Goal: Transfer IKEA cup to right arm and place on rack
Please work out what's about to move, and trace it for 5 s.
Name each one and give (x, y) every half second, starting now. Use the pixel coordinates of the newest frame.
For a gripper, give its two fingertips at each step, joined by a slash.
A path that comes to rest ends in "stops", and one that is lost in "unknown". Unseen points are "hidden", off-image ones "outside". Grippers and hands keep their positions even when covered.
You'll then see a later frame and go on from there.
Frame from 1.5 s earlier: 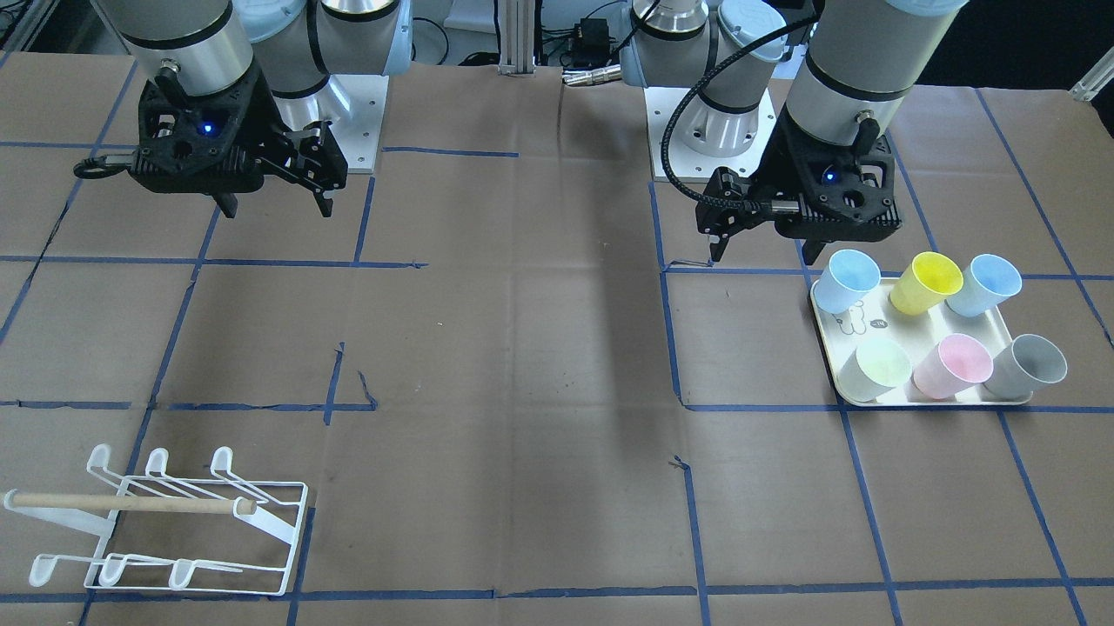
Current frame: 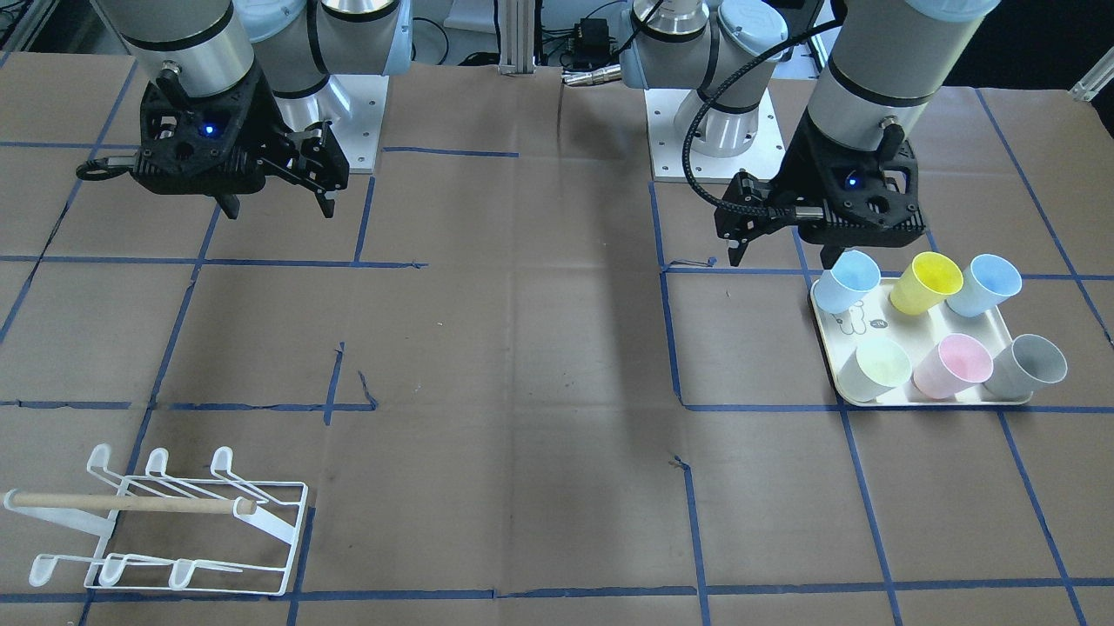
white plastic cup: (874, 369) (874, 369) (874, 369) (874, 369) (874, 369) (874, 369) (874, 369) (887, 370) (901, 370) (962, 359) (925, 383)
robot's left gripper: (822, 263)/(738, 261) (916, 273)/(833, 269) (990, 272)/(913, 267) (952, 309)/(882, 307) (915, 334)/(851, 332) (894, 351)/(835, 350) (886, 356)/(829, 355) (872, 359)/(840, 359) (879, 359)/(878, 359) (943, 338)/(941, 338) (904, 361)/(902, 361)
robot's right gripper: (327, 211)/(241, 212) (329, 215)/(243, 216) (329, 218)/(243, 219) (330, 218)/(243, 220) (330, 218)/(243, 220) (330, 221)/(243, 223) (348, 245)/(261, 253) (395, 287)/(317, 302) (421, 290)/(365, 306) (431, 263)/(400, 290) (428, 251)/(408, 280)

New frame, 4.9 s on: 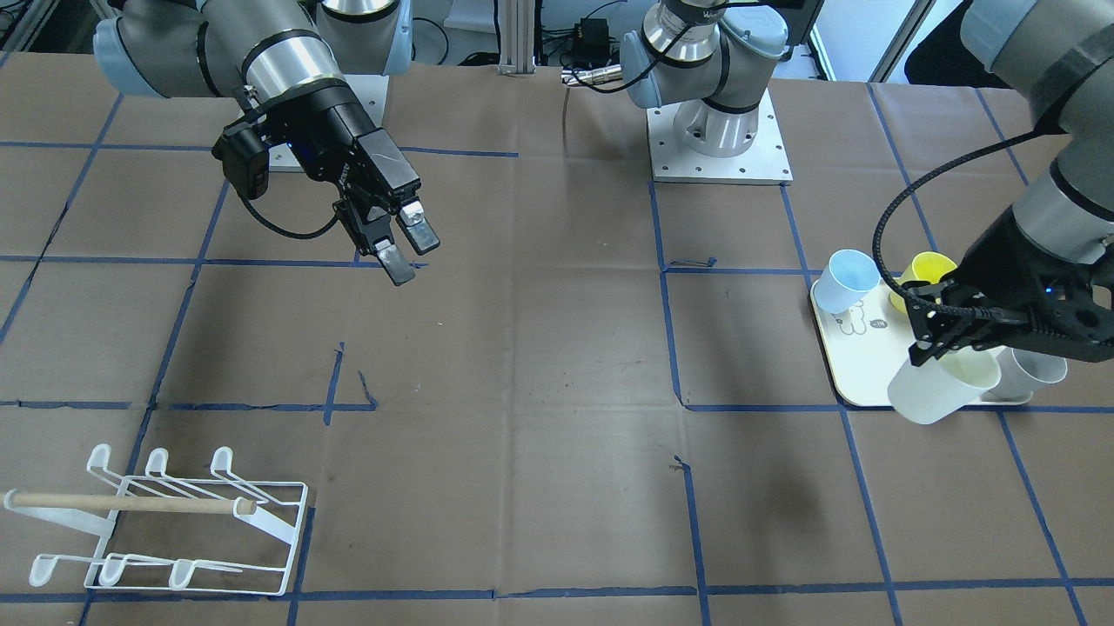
white plastic cup: (942, 386) (822, 366) (703, 346) (584, 327) (537, 304) (531, 299) stops
robot's left gripper: (920, 357)/(918, 357) (793, 377)/(791, 376) (672, 343)/(671, 341) (584, 291)/(582, 289) (535, 265)/(534, 264) (528, 261)/(527, 259) stops
robot's right gripper: (429, 252)/(407, 281) (424, 245)/(408, 276) (417, 241)/(405, 274) (403, 236)/(400, 270) (410, 249)/(411, 272) (412, 257)/(421, 270) (438, 266)/(446, 276) (465, 281)/(469, 288) (495, 300)/(496, 304) (506, 312)/(504, 315) (510, 320)/(508, 320)

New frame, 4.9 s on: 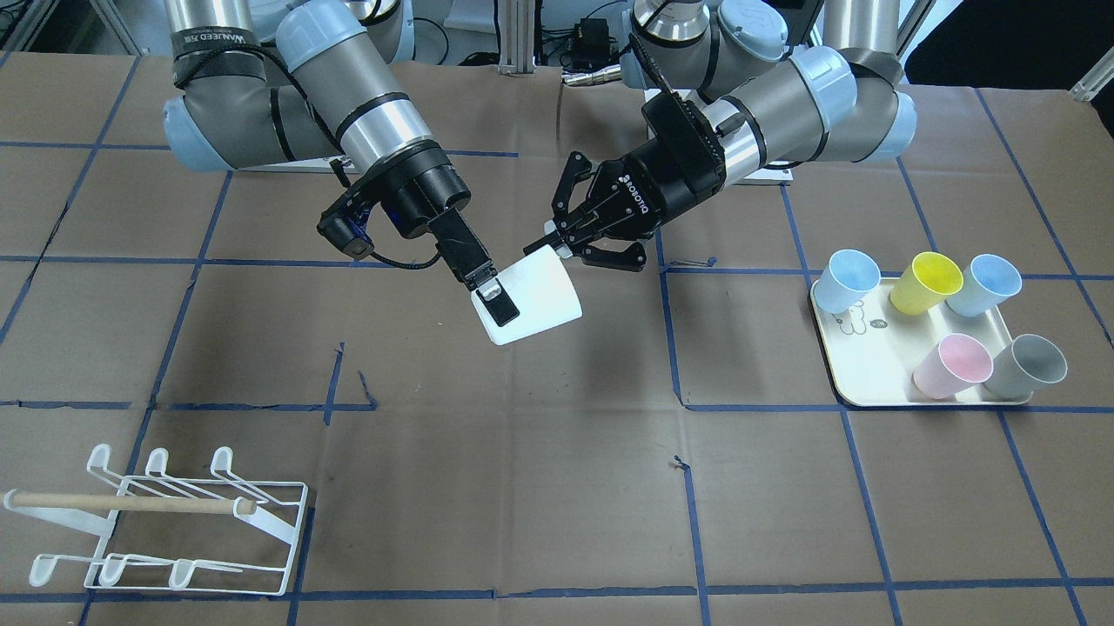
white plastic cup: (529, 297) (529, 297) (529, 297) (517, 308) (479, 342) (441, 377) (354, 433) (238, 503) (122, 573) (135, 575) (157, 572)
robot's left gripper: (527, 259)/(526, 258) (527, 259)/(526, 257) (527, 259)/(526, 257) (531, 264)/(522, 249) (570, 286)/(524, 213) (656, 312)/(595, 244) (752, 367)/(678, 326) (801, 374)/(722, 361) (832, 294)/(752, 298) (846, 227)/(763, 230) (890, 204)/(811, 200)
robot's right gripper: (509, 320)/(507, 320) (515, 321)/(512, 322) (519, 328)/(516, 328) (520, 327)/(517, 327) (518, 329)/(515, 330) (461, 382)/(455, 384) (352, 470)/(328, 474) (225, 539)/(167, 546) (133, 604)/(57, 605) outside/(66, 624) (173, 604)/(104, 603)

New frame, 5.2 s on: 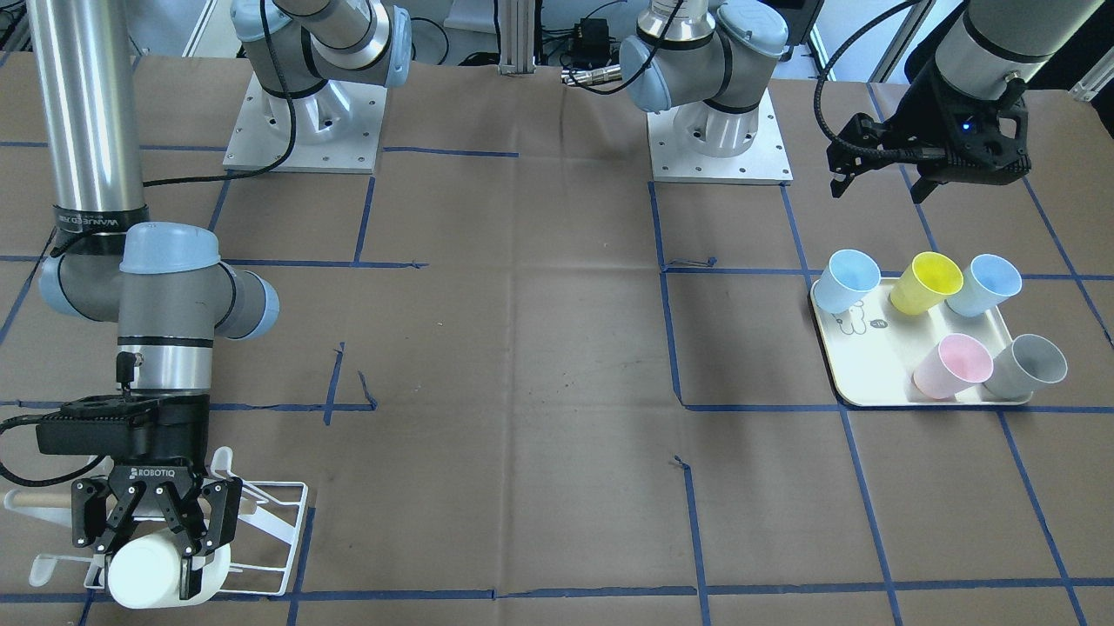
white plastic cup: (167, 570) (178, 574) (188, 577) (198, 581) stops
light blue plastic cup: (848, 280) (848, 280) (848, 280) (848, 280) (850, 282) (852, 285) (857, 287) (935, 271) (934, 294) (864, 350) (775, 354)
robot's left gripper: (908, 199)/(834, 194) (897, 201)/(832, 197) (869, 232)/(808, 228) (860, 264)/(802, 260) (861, 277)/(808, 274) (859, 276)/(815, 274) (844, 277)/(842, 277) (906, 255)/(905, 255) (962, 275)/(961, 274) (864, 324)/(862, 323) (736, 284)/(734, 282)
robot's right gripper: (182, 598)/(115, 597) (199, 589)/(108, 588) (194, 586)/(98, 586) (186, 558)/(79, 561) (238, 455)/(128, 464) (336, 374)/(275, 386) (397, 339)/(376, 355) (436, 295)/(438, 319) (440, 294)/(443, 318) (443, 300)/(445, 321) (453, 294)/(456, 310)

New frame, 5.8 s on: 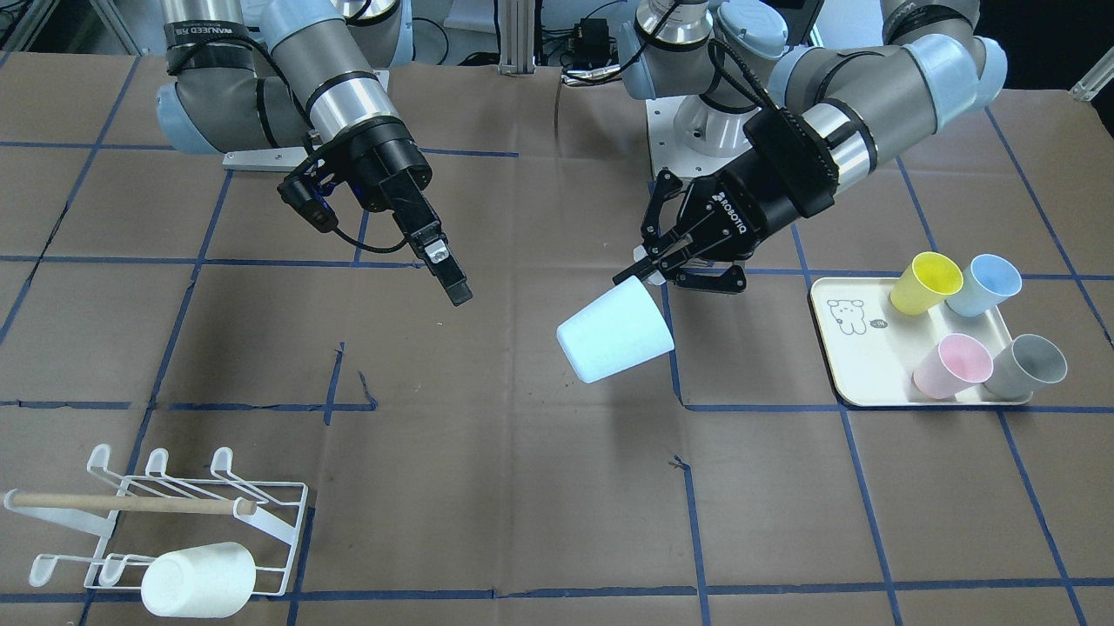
light blue plastic cup: (616, 330) (574, 300) (574, 294) (573, 287) (573, 282) (573, 282) (573, 282) (570, 285) (564, 293) (559, 301) (435, 357)
robot's left gripper: (616, 287)/(615, 285) (576, 260)/(575, 259) (573, 251)/(572, 249) (572, 244)/(571, 242) (572, 243)/(571, 242) (572, 243)/(571, 241) (572, 243)/(571, 241) (574, 245)/(570, 240) (593, 264)/(569, 224) (663, 293)/(610, 221) (775, 332)/(709, 273)
robot's right gripper: (455, 287)/(463, 301) (467, 288)/(474, 301) (493, 295)/(496, 302) (517, 294)/(518, 298) (535, 297)/(533, 299) (548, 305)/(544, 307) (554, 306)/(550, 307) (561, 308)/(556, 309) (562, 308)/(557, 309) (557, 317)/(552, 318) (461, 380)/(459, 381)

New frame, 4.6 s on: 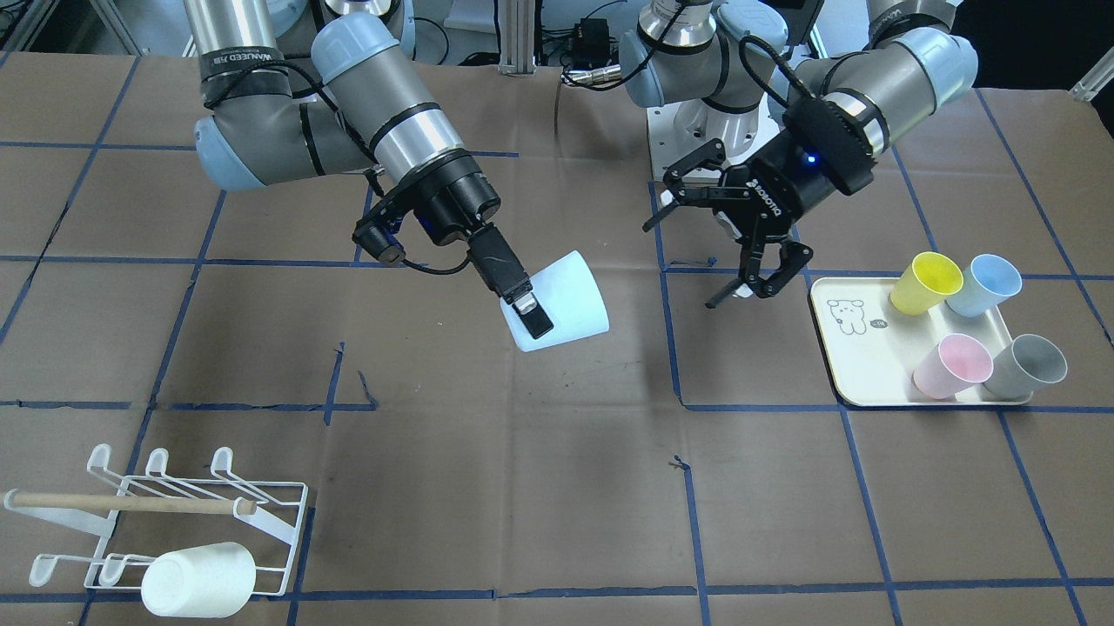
light blue plastic cup: (557, 303) (392, 376) (227, 449) (94, 515) (33, 566) (14, 585) (34, 574) (52, 574) (70, 574) stops
robot's left gripper: (698, 302)/(641, 231) (802, 346)/(733, 294) (842, 379)/(772, 357) (847, 330)/(769, 331) (833, 245)/(752, 249) (807, 239)/(726, 242) (804, 247)/(723, 250) (800, 253)/(720, 255) stops
robot's right gripper: (546, 328)/(542, 328) (420, 397)/(415, 401) (273, 453)/(240, 464) (55, 548)/outside outside outside (27, 599)/outside (39, 589)/outside (42, 583)/outside (34, 537)/outside (110, 437)/(21, 443)

